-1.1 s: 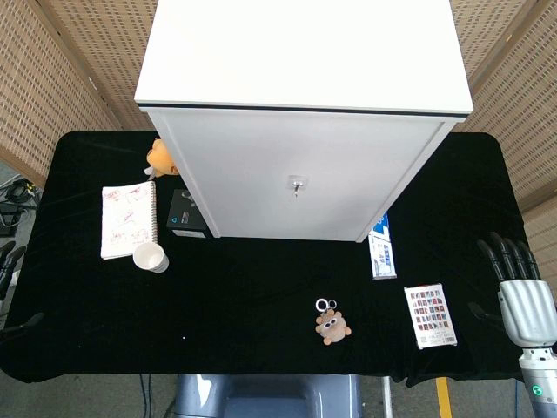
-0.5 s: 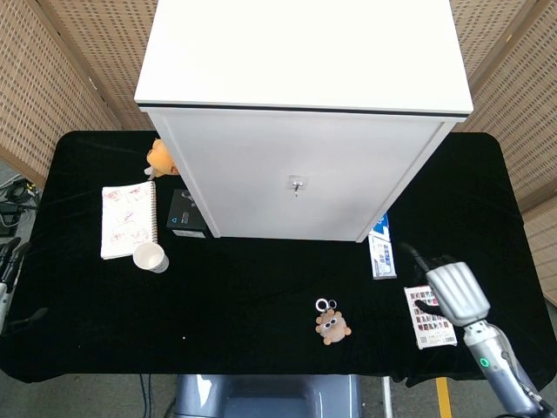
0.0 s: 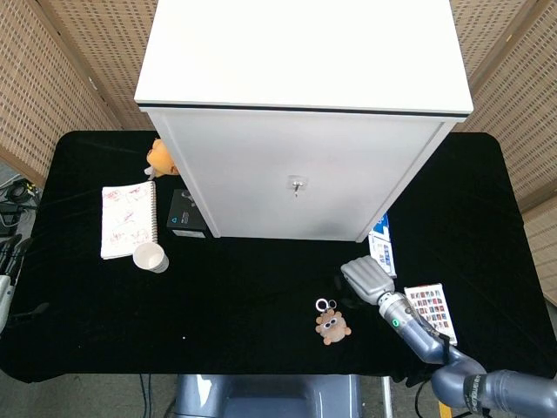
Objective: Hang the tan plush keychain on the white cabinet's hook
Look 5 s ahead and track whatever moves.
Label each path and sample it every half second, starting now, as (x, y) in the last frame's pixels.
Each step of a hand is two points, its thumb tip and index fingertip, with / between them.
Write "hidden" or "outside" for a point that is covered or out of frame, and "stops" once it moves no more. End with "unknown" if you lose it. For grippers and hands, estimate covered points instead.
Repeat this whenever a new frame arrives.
tan plush keychain: (332, 324) (332, 324) (332, 324) (332, 324) (332, 324) (332, 323) (321, 309) (308, 287) (313, 266) (315, 244) (308, 229)
right robot hand: (342, 300)/(338, 286) (329, 305)/(323, 295) (324, 306)/(319, 298) (321, 306)/(317, 300) (321, 306)/(318, 300) (320, 305)/(317, 299) (314, 293)/(310, 287) (307, 276)/(301, 268) (311, 252)/(304, 243) (313, 231)/(305, 221) (302, 218)/(295, 207)

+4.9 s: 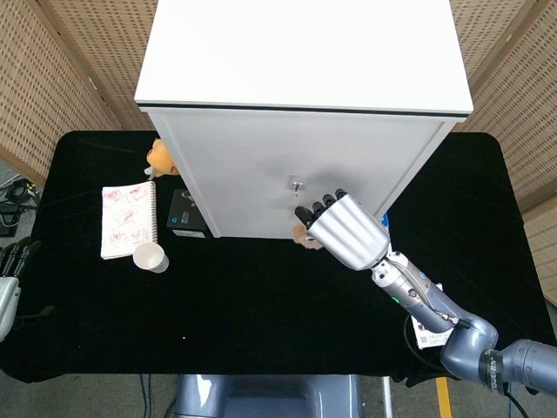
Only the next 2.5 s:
tan plush keychain: (310, 234) (304, 213) (285, 214) (285, 223) (289, 219) (291, 217)
right robot hand: (305, 222)/(298, 212) (294, 206)/(286, 196) (273, 206)/(265, 196) (271, 205)/(263, 195) (278, 200)/(270, 191) (282, 196)/(275, 186)

